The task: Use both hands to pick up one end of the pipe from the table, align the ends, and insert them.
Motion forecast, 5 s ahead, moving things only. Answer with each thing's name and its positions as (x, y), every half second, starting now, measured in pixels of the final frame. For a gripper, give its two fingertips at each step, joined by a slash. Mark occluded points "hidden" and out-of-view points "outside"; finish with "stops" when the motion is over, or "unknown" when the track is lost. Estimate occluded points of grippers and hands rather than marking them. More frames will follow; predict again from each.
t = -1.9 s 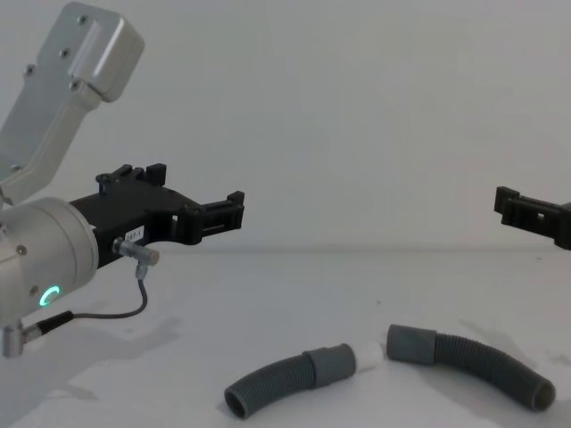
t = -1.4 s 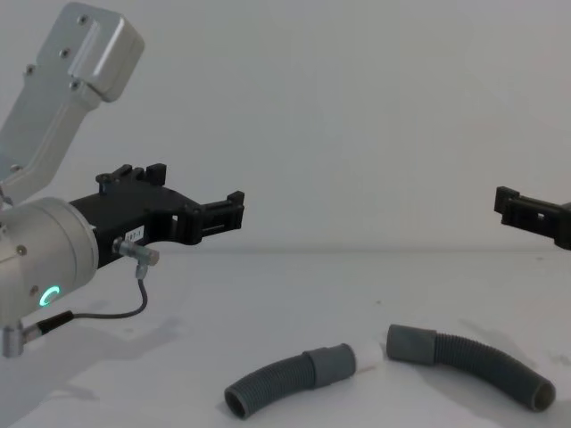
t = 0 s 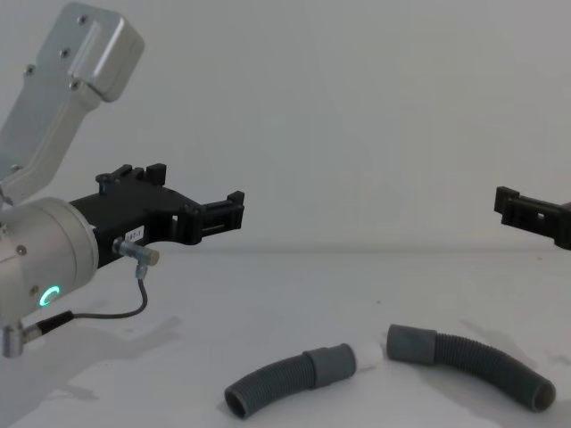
robot's left gripper: (163, 170)/(238, 199) (178, 176)/(249, 206) (216, 211)/(277, 246) (242, 242)/(293, 284) (256, 276)/(304, 325) (263, 312)/(308, 366) (270, 329)/(313, 386) (274, 338)/(317, 393) (278, 352)/(321, 406) (273, 349)/(318, 401) (272, 341)/(317, 391)
robot's right gripper: (500, 197)/outside (489, 206)/(565, 193) (471, 236)/(537, 222) (474, 273)/(532, 255) (478, 294)/(535, 275) (472, 309)/(526, 289) (464, 325)/(516, 305) (459, 336)/(510, 316) (455, 344)/(506, 324) (449, 353)/(499, 332) (445, 364)/(494, 342)

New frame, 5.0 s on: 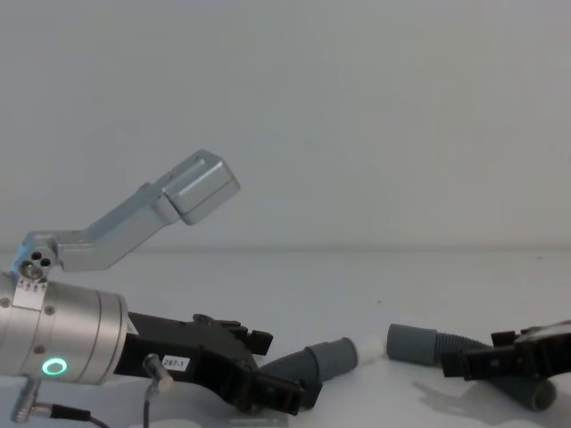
gray corrugated hose with white connector: (304, 370) (308, 372) (306, 371) (308, 372) (308, 372) (304, 366) (302, 333) (302, 293) (301, 260) (297, 254) (293, 247)
gray corrugated hose with gray socket: (473, 360) (473, 360) (469, 364) (467, 368) (467, 368) (467, 368) (477, 347) (489, 320) (500, 297) (502, 288) (504, 278)
robot's left gripper: (272, 341)/(317, 391) (272, 339)/(317, 388) (272, 338)/(318, 387) (273, 338)/(318, 387) (279, 343)/(313, 380) (286, 353)/(301, 368) (286, 352)/(300, 368) (282, 307)/(296, 323) (283, 239)/(296, 256) (283, 195)/(294, 215) (278, 211)/(288, 232)
robot's right gripper: (445, 364)/(494, 342) (440, 374)/(487, 351) (446, 373)/(476, 357) (456, 369)/(470, 362) (456, 369)/(470, 362) (456, 369)/(470, 362) (456, 369)/(470, 362) (476, 345)/(490, 335) (497, 300)/(510, 286) (504, 288)/(517, 271) (505, 289)/(518, 271)

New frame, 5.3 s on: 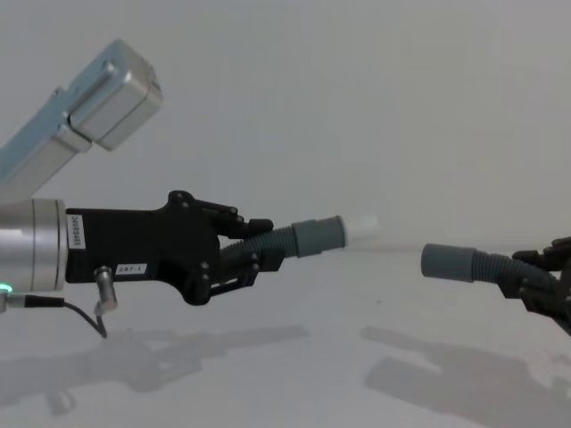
gray corrugated hose with white connector: (291, 243) (286, 255) stops
gray corrugated hose with gray socket: (505, 273) (492, 270) (483, 256) (474, 251) (464, 253) (459, 252) (459, 251) (461, 250) (466, 253) (469, 255) (466, 248)
robot's left gripper: (272, 228)/(282, 250) (268, 240)/(277, 263) (267, 243)/(275, 267) stops
robot's right gripper: (503, 283)/(516, 265) (489, 282)/(501, 263) (479, 268)/(490, 248) (471, 260)/(482, 240) (456, 263)/(467, 244) (453, 265)/(464, 246) (454, 263)/(465, 243) (455, 261)/(466, 241) (461, 264)/(472, 244) (464, 266)/(474, 246) (460, 259)/(471, 239)

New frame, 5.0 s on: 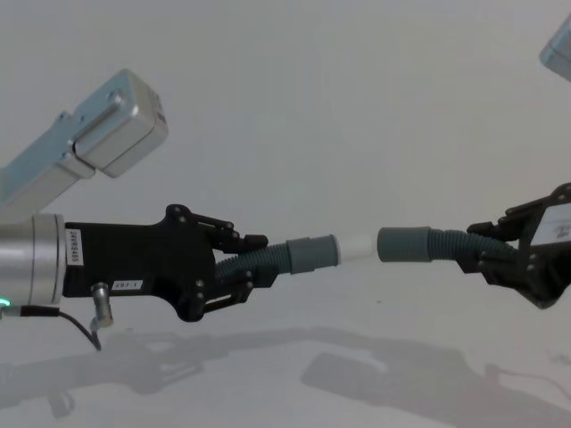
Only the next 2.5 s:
gray corrugated hose with gray socket: (466, 248) (454, 251) (450, 253) stops
robot's right gripper: (460, 259)/(471, 239) (450, 262)/(461, 242) (445, 265)/(456, 245) stops

